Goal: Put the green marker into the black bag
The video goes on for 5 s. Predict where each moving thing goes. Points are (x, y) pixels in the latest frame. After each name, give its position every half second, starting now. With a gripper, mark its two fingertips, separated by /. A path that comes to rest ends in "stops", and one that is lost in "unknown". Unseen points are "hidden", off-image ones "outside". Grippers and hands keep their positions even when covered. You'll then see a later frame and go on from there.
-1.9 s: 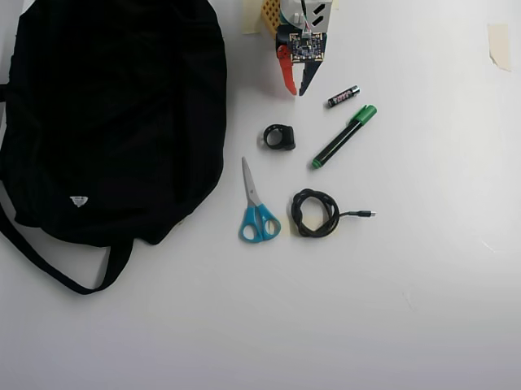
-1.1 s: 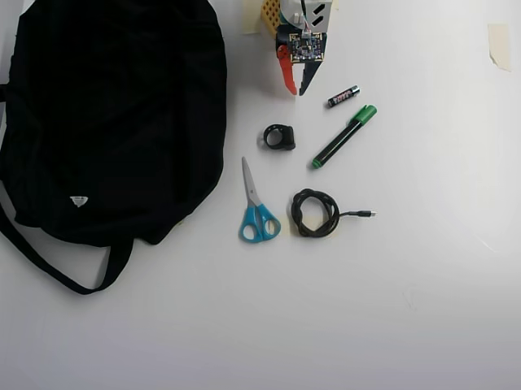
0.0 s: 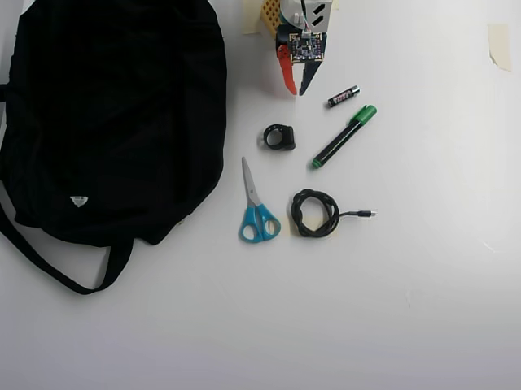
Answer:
gripper: (307, 97)/(307, 97) (307, 97)/(307, 97) (307, 104)/(307, 104) (314, 124)/(314, 124) (322, 157)/(322, 157) (331, 194)/(331, 194) (336, 223)/(336, 223) (325, 200)/(325, 200) (325, 140)/(325, 140) (324, 134)/(324, 134) (314, 135)/(313, 135)

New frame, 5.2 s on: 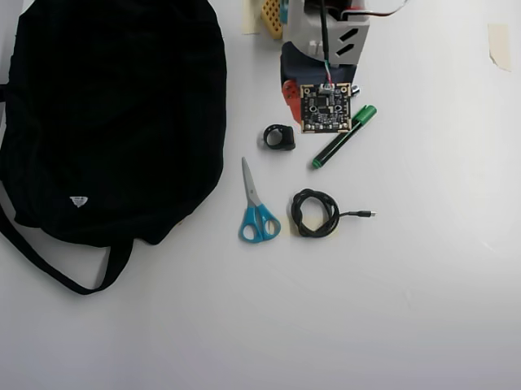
gripper: (322, 131)/(322, 131) (341, 123)/(341, 123) (373, 113)/(372, 113) (361, 105)/(357, 106) (363, 121)/(345, 127) (375, 137)/(353, 146) (367, 140)/(347, 148) (369, 145)/(348, 153) (369, 146)/(348, 154) (369, 146)/(363, 149) (369, 146)/(364, 148)

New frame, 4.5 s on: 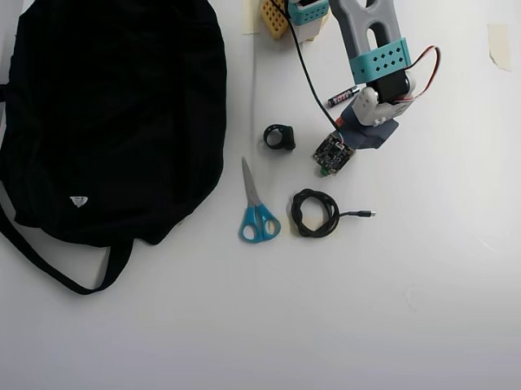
green marker: (351, 141) (351, 142) (354, 141) (360, 134) (354, 126) (330, 120) (305, 113) (229, 98) (140, 67) (111, 70) (113, 82)
gripper: (369, 146)/(363, 149) (369, 146)/(364, 148) (372, 147)/(367, 149) (376, 138)/(371, 141) (365, 127)/(359, 130) (344, 122)/(338, 125) (321, 121)/(316, 124) (250, 118)/(244, 118) (142, 102)/(136, 98) (144, 103)/(126, 92) (299, 118)/(283, 121)

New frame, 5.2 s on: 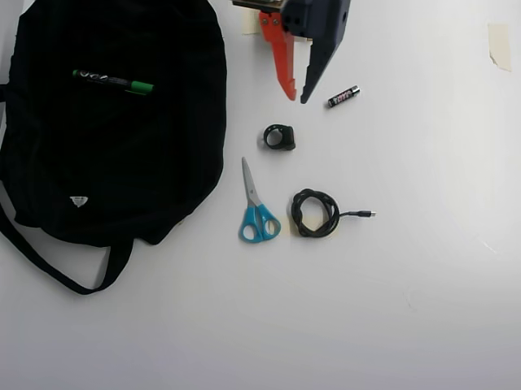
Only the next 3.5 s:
gripper: (315, 112)/(314, 112) (323, 85)/(323, 85) (319, 78)/(319, 78) (318, 78)/(318, 78) (315, 95)/(315, 95) stops

